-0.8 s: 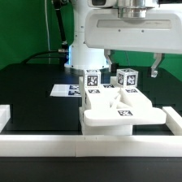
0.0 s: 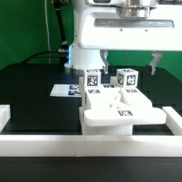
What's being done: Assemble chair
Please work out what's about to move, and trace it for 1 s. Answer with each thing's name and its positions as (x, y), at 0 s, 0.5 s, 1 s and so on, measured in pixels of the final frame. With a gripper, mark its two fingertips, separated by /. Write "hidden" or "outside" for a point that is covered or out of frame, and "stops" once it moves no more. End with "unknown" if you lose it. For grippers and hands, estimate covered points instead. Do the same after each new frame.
white chair assembly: (116, 105) (111, 105) (104, 103)
gripper: (112, 73)/(146, 74) (121, 74)/(136, 74) (121, 74)/(136, 75)

